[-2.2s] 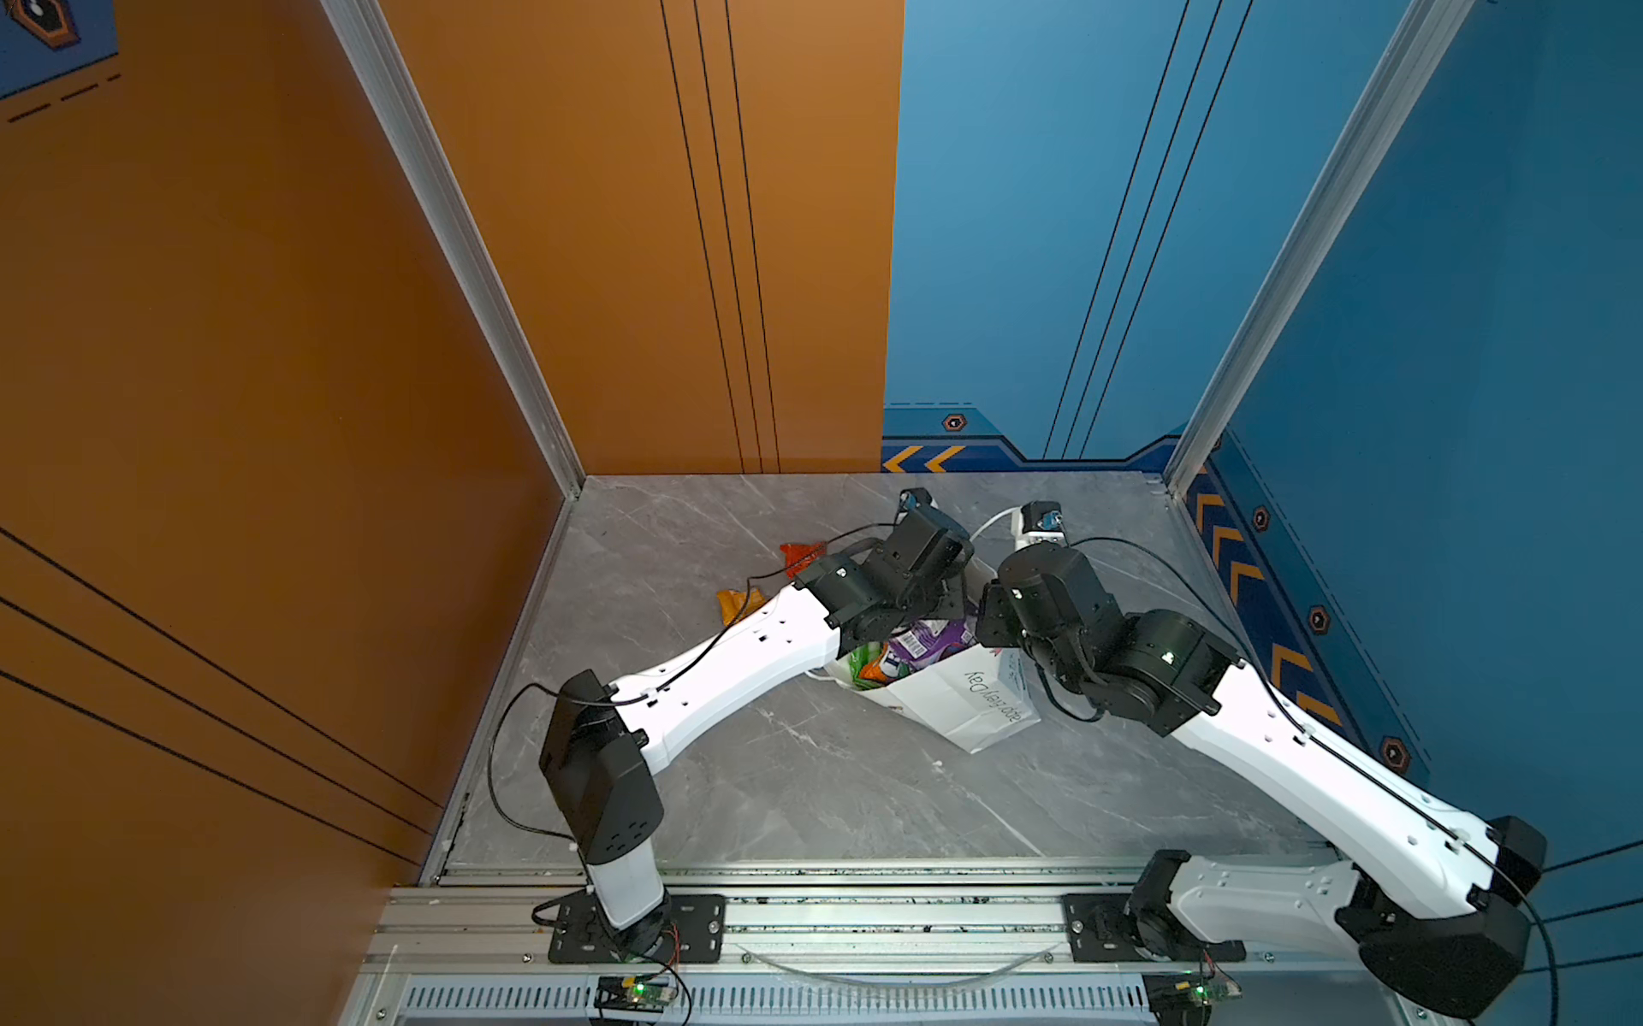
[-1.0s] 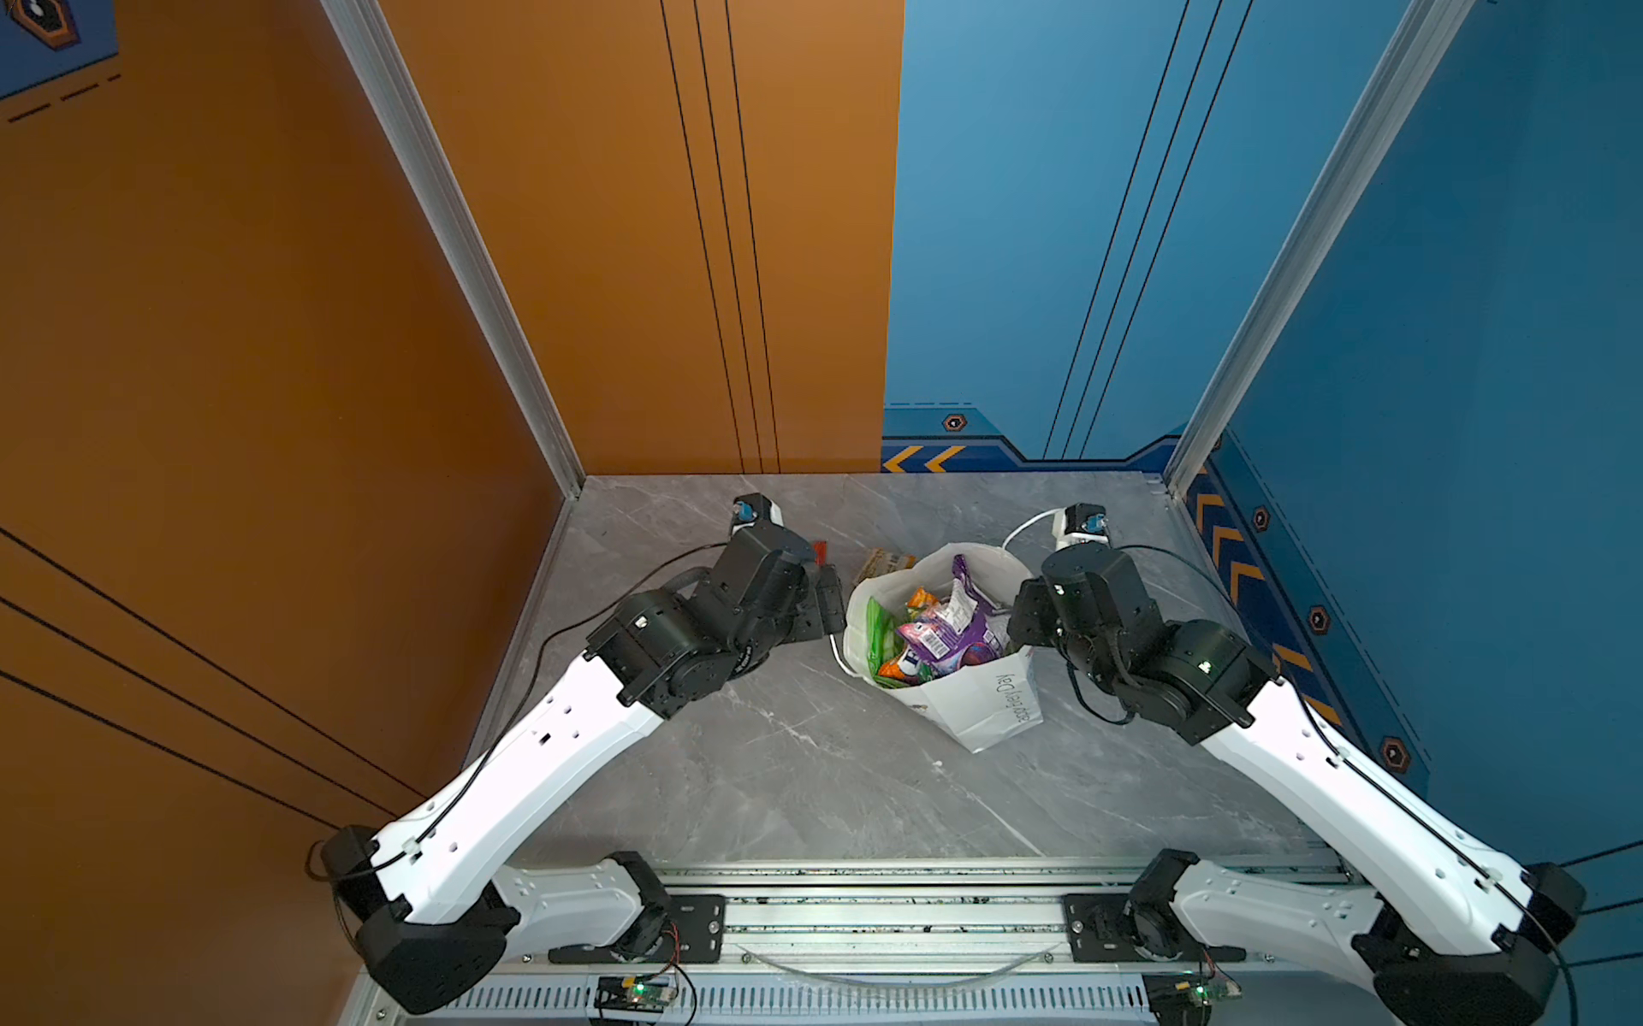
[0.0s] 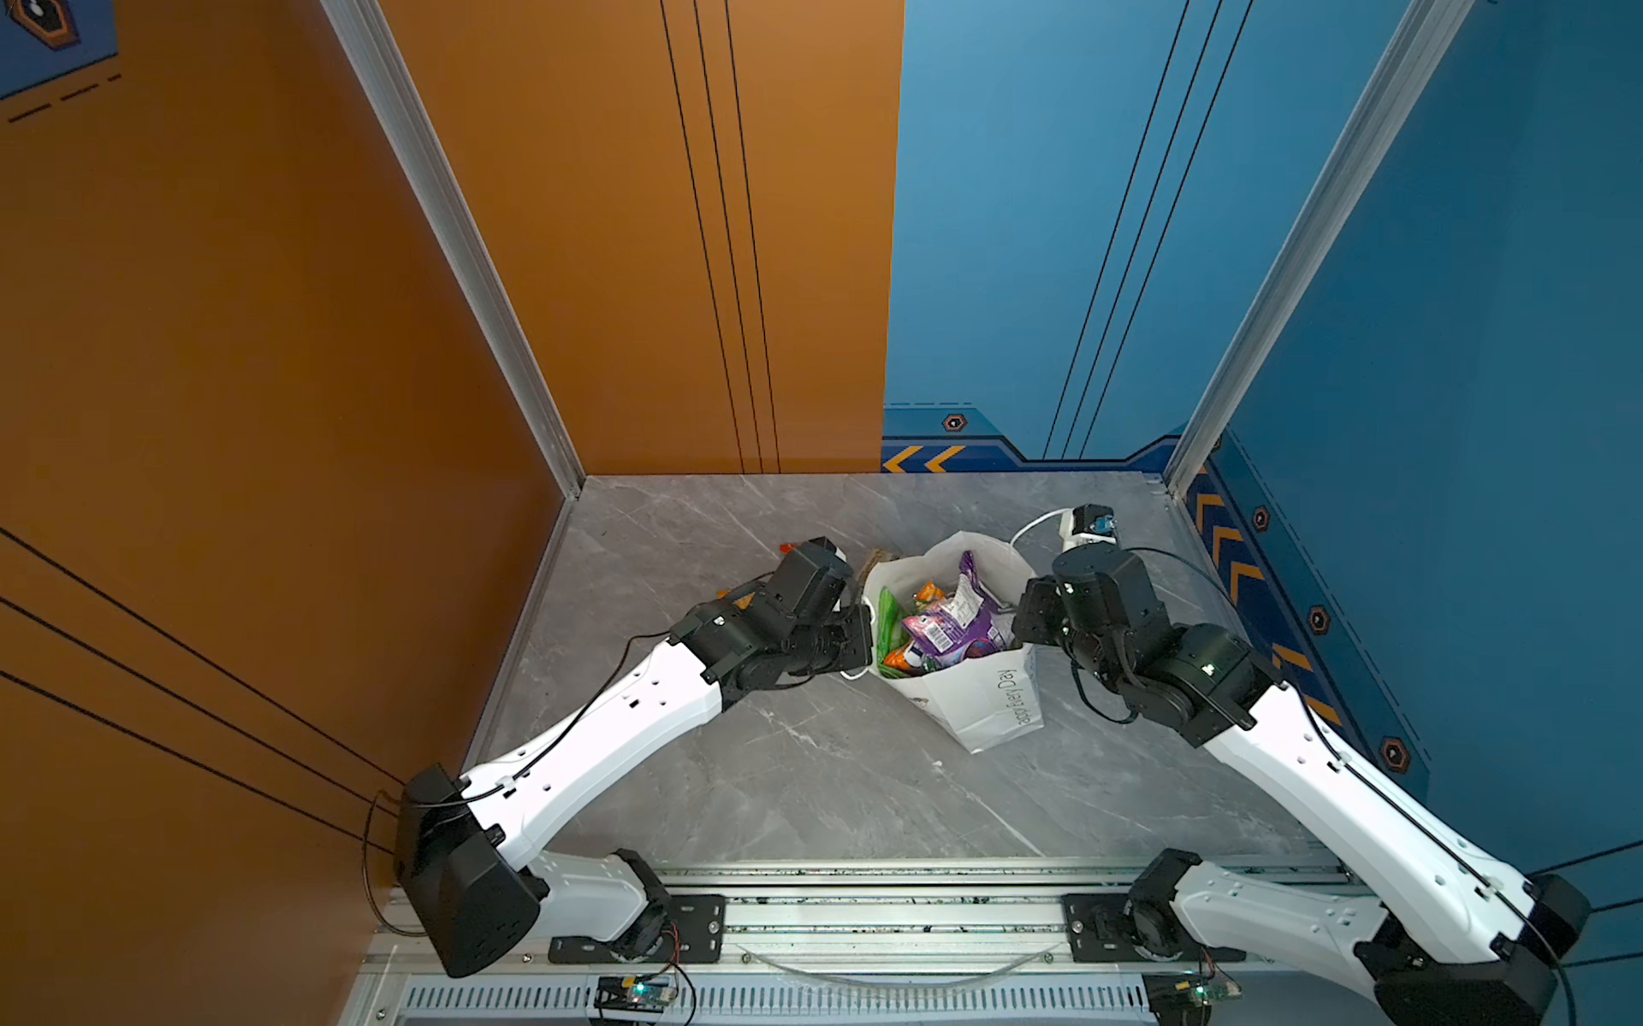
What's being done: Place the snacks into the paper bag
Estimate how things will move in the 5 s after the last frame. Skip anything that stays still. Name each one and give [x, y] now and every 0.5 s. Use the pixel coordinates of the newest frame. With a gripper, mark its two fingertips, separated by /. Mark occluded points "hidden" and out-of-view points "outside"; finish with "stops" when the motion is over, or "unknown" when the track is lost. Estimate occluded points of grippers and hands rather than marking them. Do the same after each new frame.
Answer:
white paper bag: [958, 641] [977, 634] [983, 638] [977, 641] [979, 647] [969, 656] [945, 654] [923, 656] [912, 670] [907, 674] [920, 659]
robot's left gripper: [867, 641]/[869, 640] [934, 614]/[935, 614] [927, 604]/[928, 604] [910, 607]/[911, 607] [873, 606]/[916, 604] [830, 607]/[900, 615] [784, 587]/[853, 581] [727, 603]/[793, 592] [707, 634]/[773, 624] [697, 644]/[763, 635] [792, 600]/[861, 597]
robot's right gripper: [1029, 586]/[1030, 586] [1035, 594]/[1037, 595] [1036, 604]/[1038, 605] [1047, 609]/[1048, 609] [1056, 608]/[1057, 608] [1056, 607]/[1057, 607] [1047, 606]/[1048, 606] [1039, 596]/[1040, 597] [1031, 602]/[1032, 602] [1023, 605]/[1024, 605] [998, 606]/[999, 606]

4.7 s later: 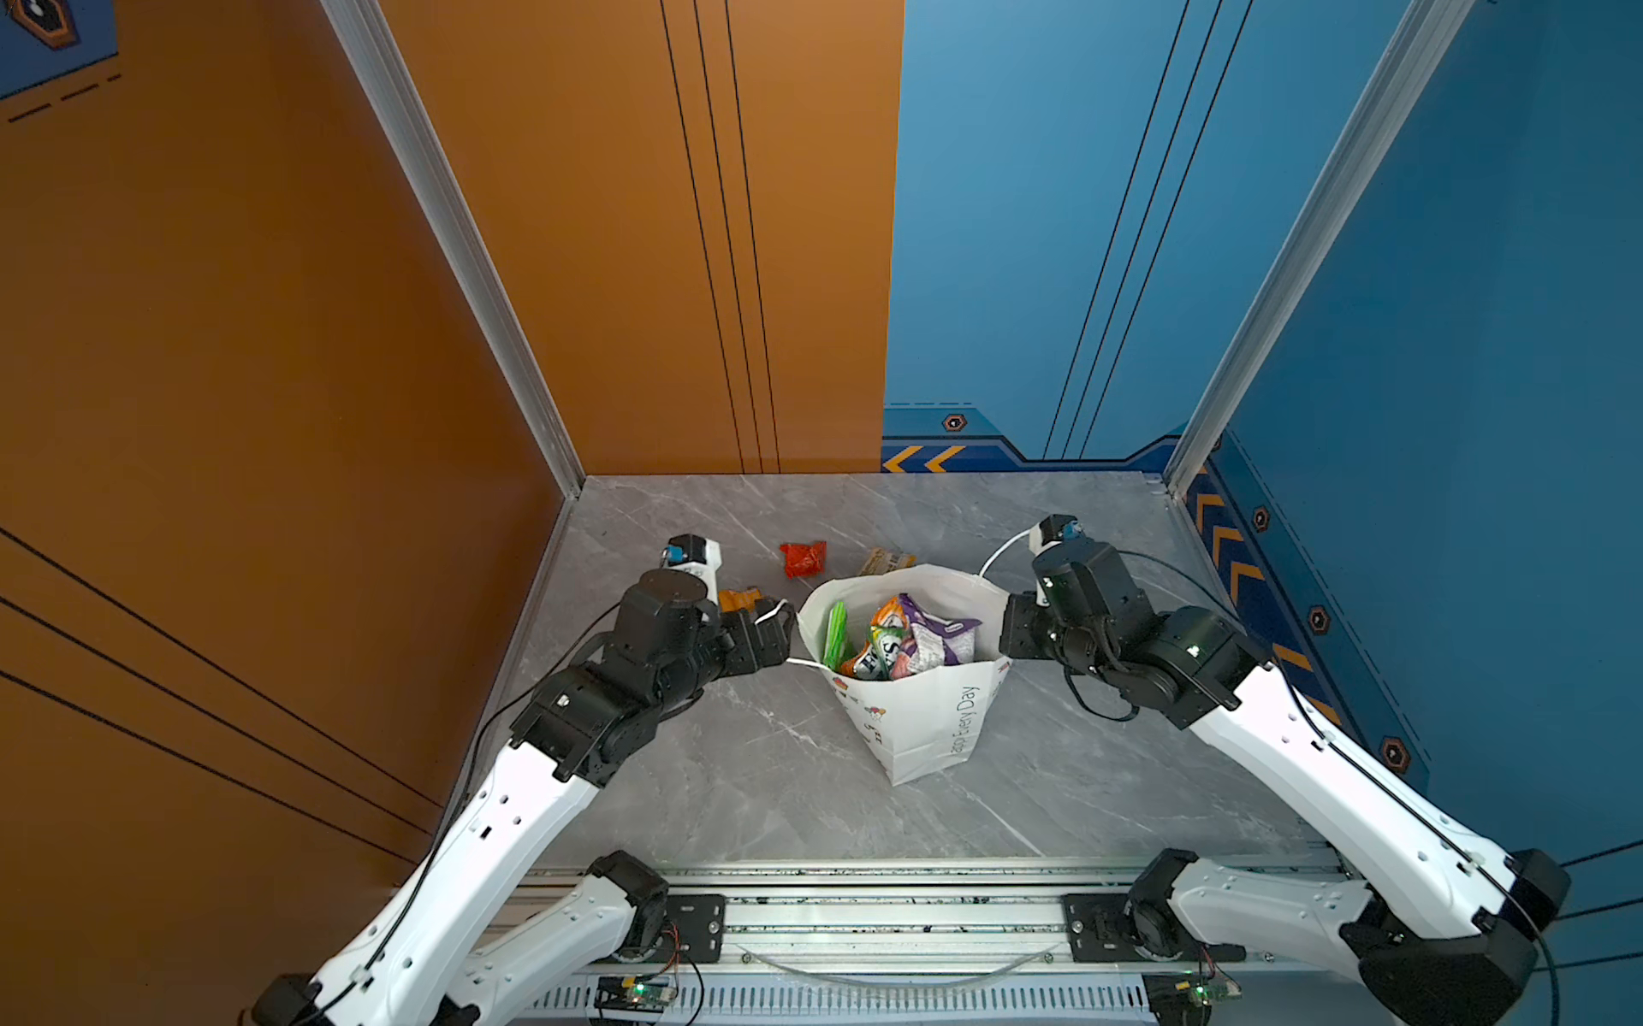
white paper bag: [909, 669] [929, 649] [901, 652] [896, 652] [906, 646] [961, 640] [994, 641] stops
robot's left gripper: [729, 623]/[794, 612] [784, 609]/[853, 599] [797, 636]/[864, 610] [778, 686]/[841, 654] [767, 642]/[837, 625] [682, 595]/[758, 576] [655, 653]/[721, 622] [666, 649]/[724, 613] [709, 616]/[760, 586] [710, 610]/[753, 588] [725, 620]/[744, 609]
robot's right gripper: [1009, 610]/[1010, 610] [1003, 597]/[1004, 597] [961, 596]/[962, 597] [970, 588]/[971, 589] [990, 582]/[991, 583] [1047, 593]/[1048, 593] [1085, 609]/[1086, 609] stops

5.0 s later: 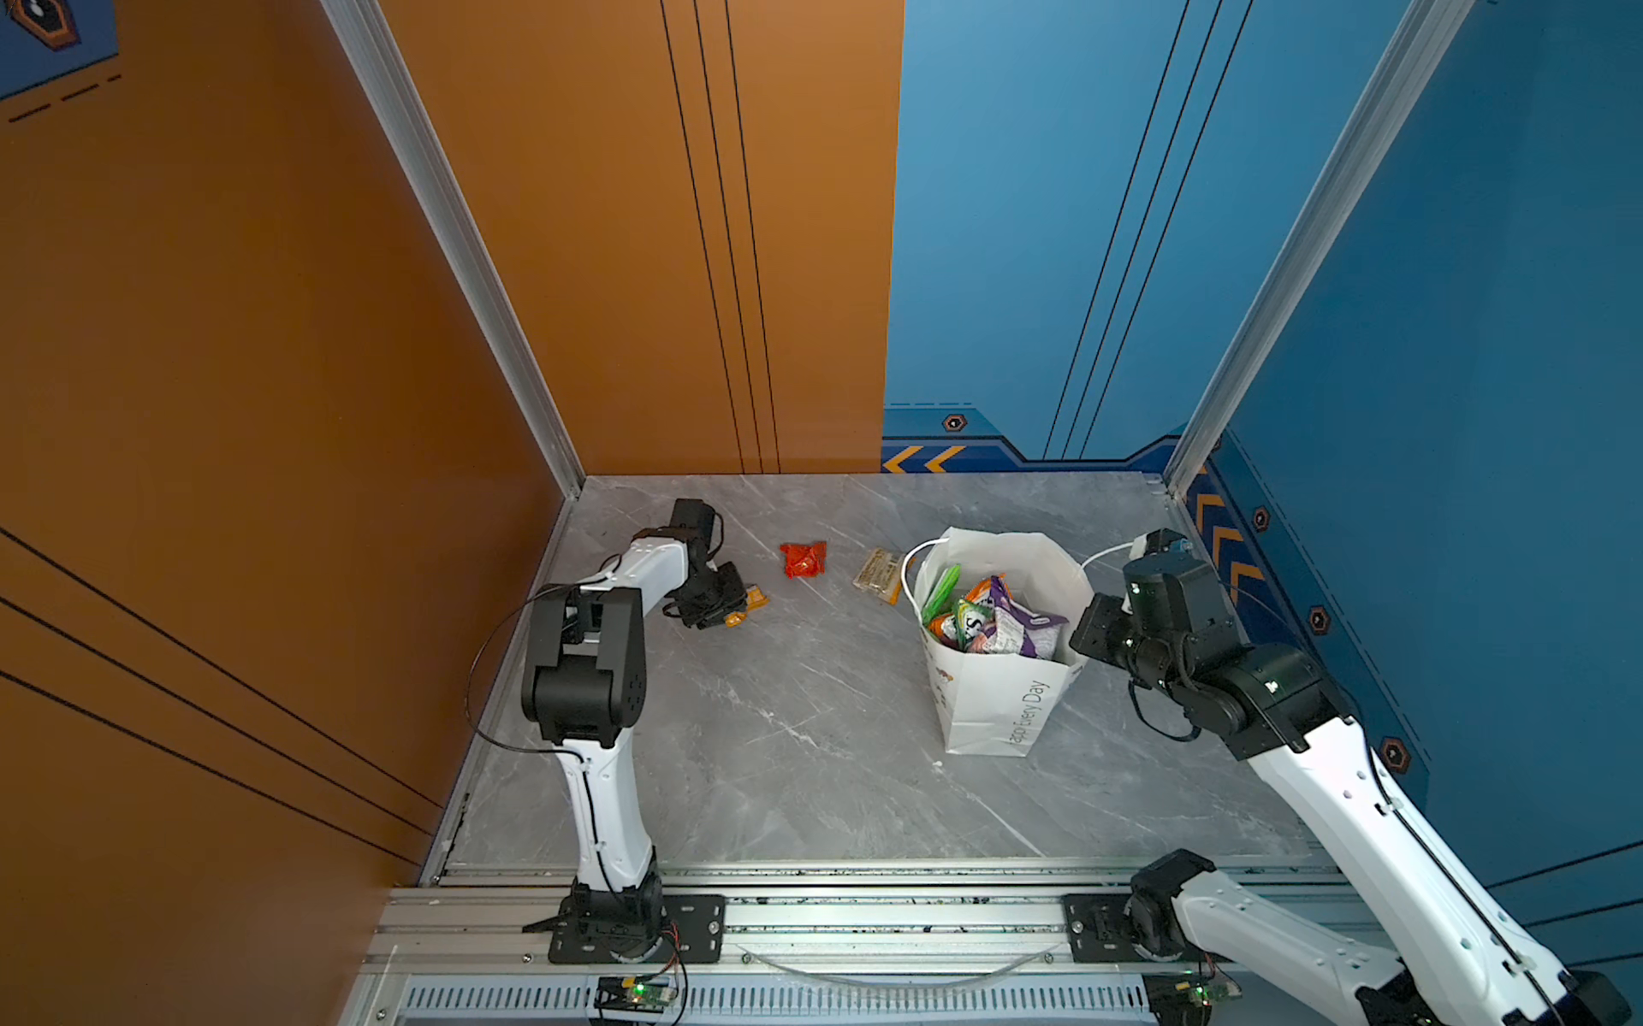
orange snack packet: [739, 605] [744, 603] [735, 632] [725, 661] [726, 648] [750, 621] [777, 603] [865, 585] [940, 588] [988, 585] [1024, 587]
robot's left gripper: [725, 620]/[744, 609] [738, 613]/[739, 613] [733, 648]/[734, 647] [724, 680]/[725, 679] [719, 668]/[720, 668] [748, 642]/[749, 642] [772, 627]/[773, 627] [849, 606]/[850, 607] [929, 599]/[931, 600] [959, 594]/[960, 595] [982, 586]/[983, 587]

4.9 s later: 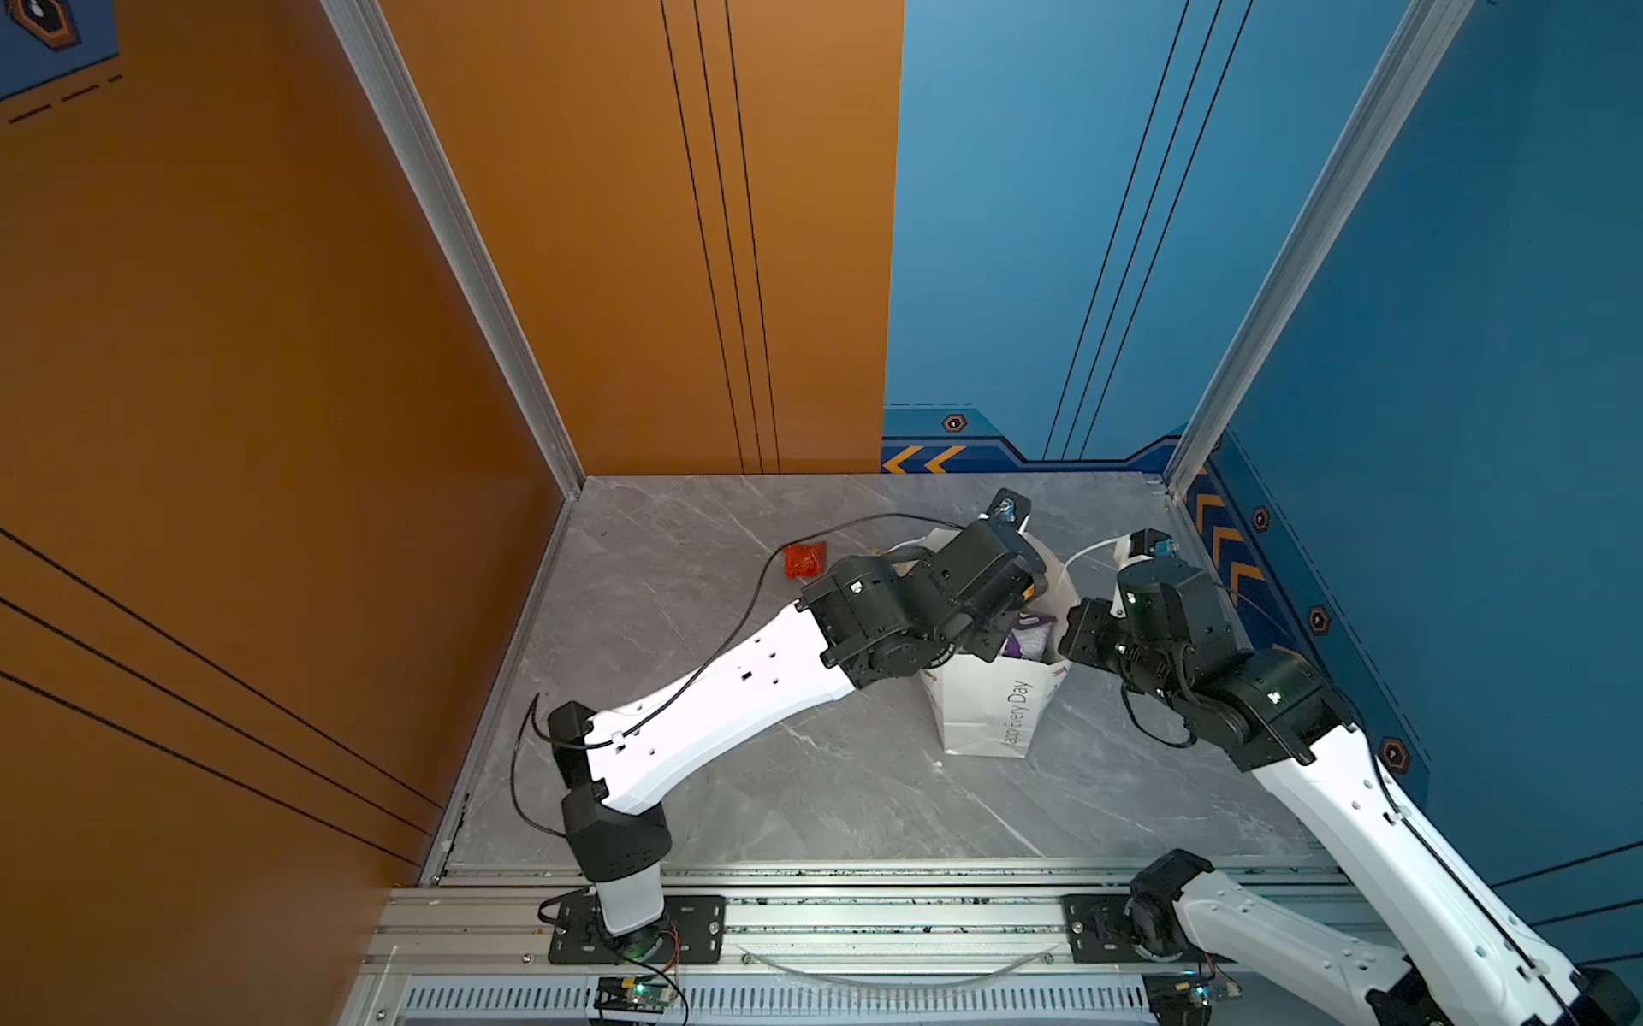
orange snack packet: [1024, 587] hidden hidden hidden hidden [988, 593] stops
robot's left gripper: [981, 587]/[982, 588] [985, 579]/[986, 580] [986, 585]/[988, 587] [981, 577]/[999, 587] [963, 567]/[994, 583] [878, 560]/[928, 586] [717, 561]/[774, 560] [691, 589]/[733, 563] [748, 588]/[775, 561] [776, 568]/[795, 550] [802, 574]/[804, 572]

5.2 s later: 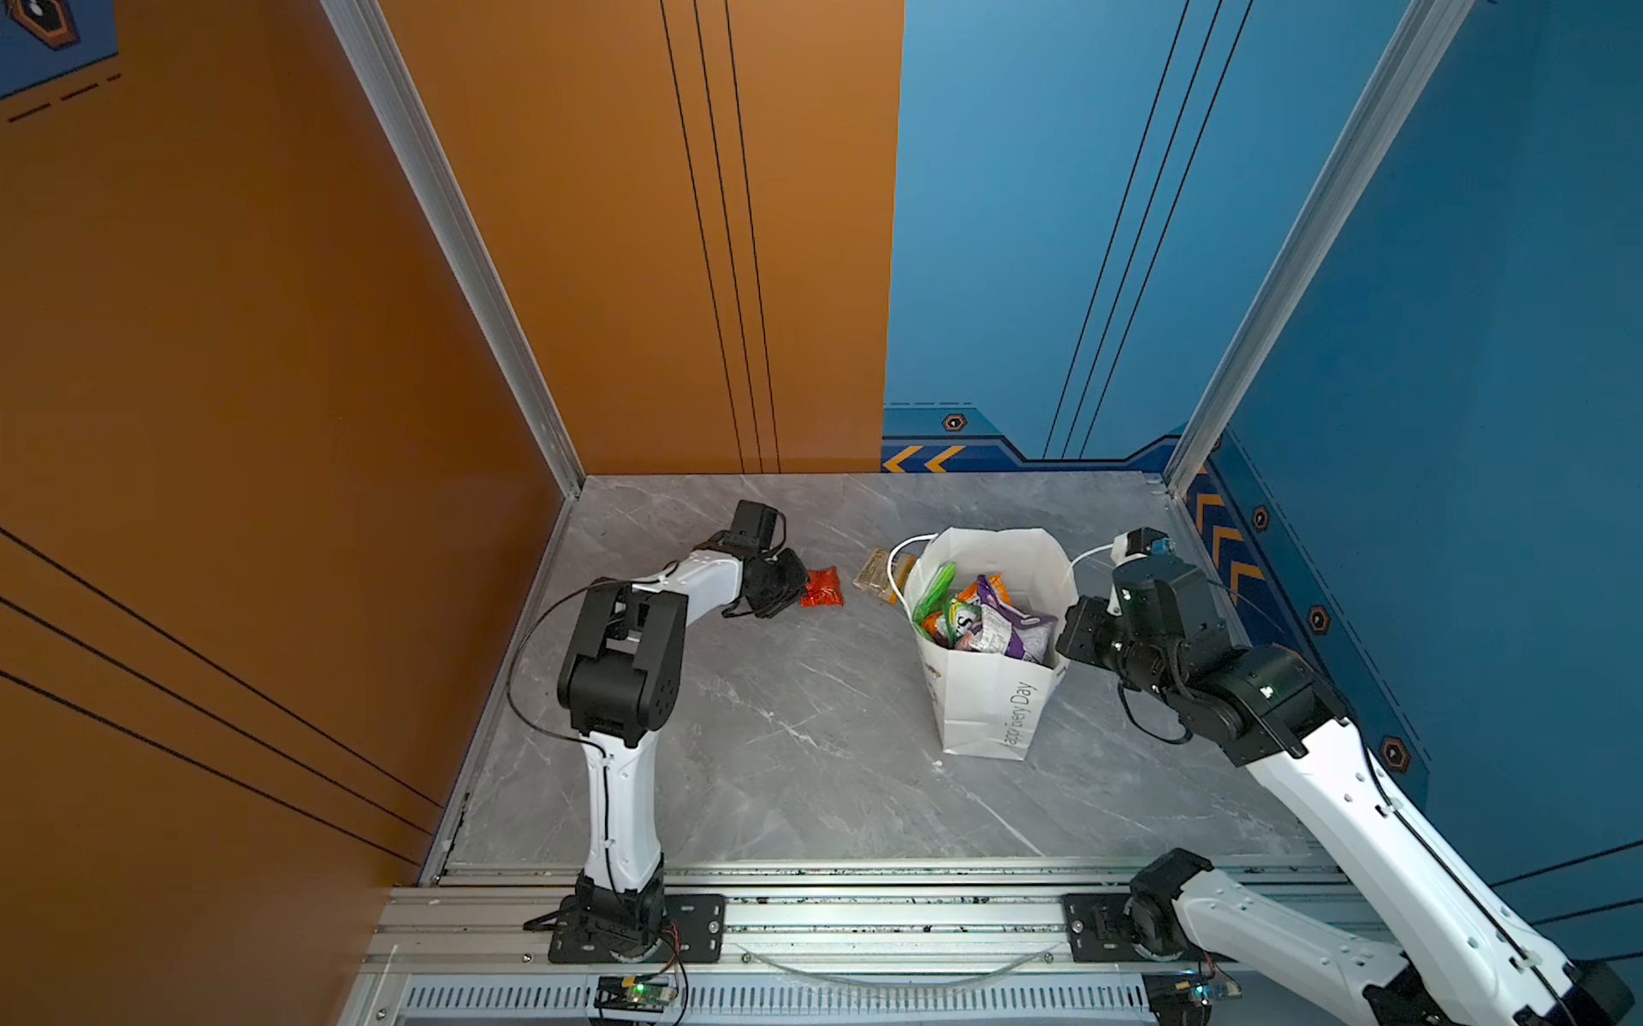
red snack packet: [819, 587] [796, 619] [778, 659] [796, 632] [846, 602] [911, 600] hidden hidden hidden [952, 608] [952, 608]
robot's left gripper: [802, 592]/[805, 590] [771, 634]/[774, 632] [768, 666]/[771, 665] [783, 641]/[786, 640] [821, 619]/[826, 620] [906, 612]/[911, 614] [956, 579]/[960, 581] [950, 597]/[954, 598] [943, 592]/[982, 608] [903, 561]/[968, 587] [741, 539]/[801, 526]

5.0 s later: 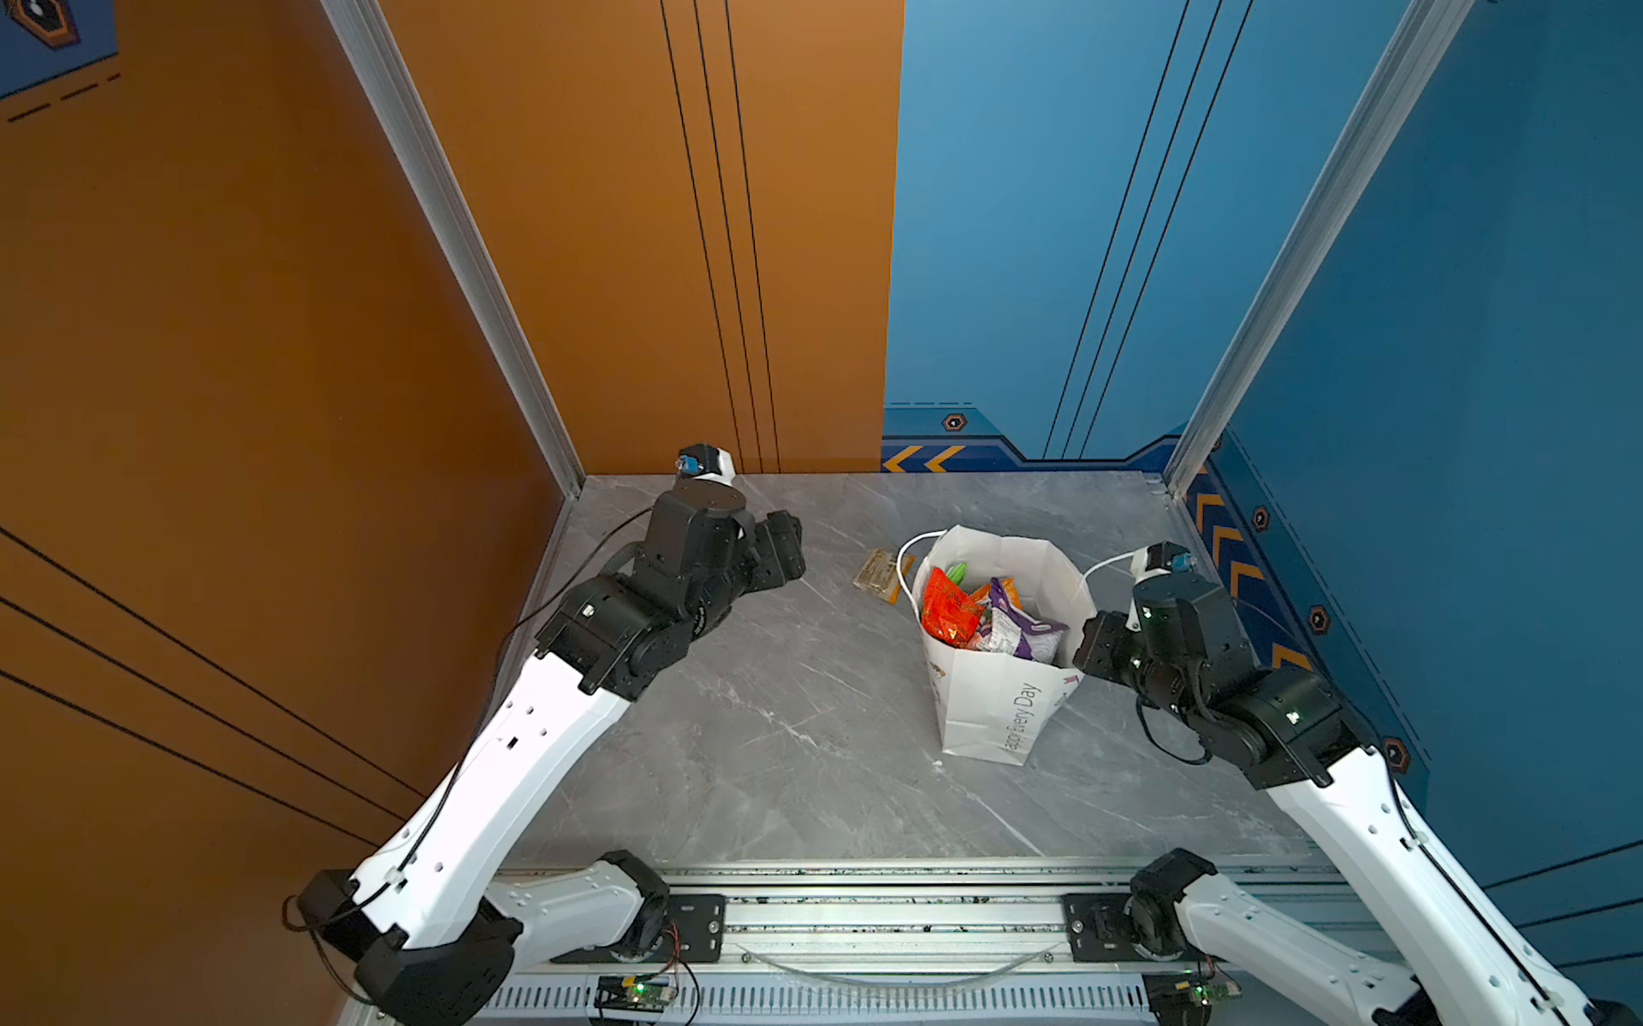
tan snack packet: [883, 575] [883, 575] [883, 575] [883, 575] [886, 573] [879, 586] [852, 603] [856, 558] [893, 504] [924, 477] hidden
robot's left gripper: [741, 539]/[801, 526] [779, 570]/[828, 552] [825, 575]/[869, 565] [844, 584]/[880, 578] [866, 580]/[876, 578] [863, 589]/[864, 589] [826, 606]/[827, 606] [842, 570]/[844, 570] [914, 518]/[915, 518] [985, 544]/[987, 545] [983, 558]/[1011, 569]

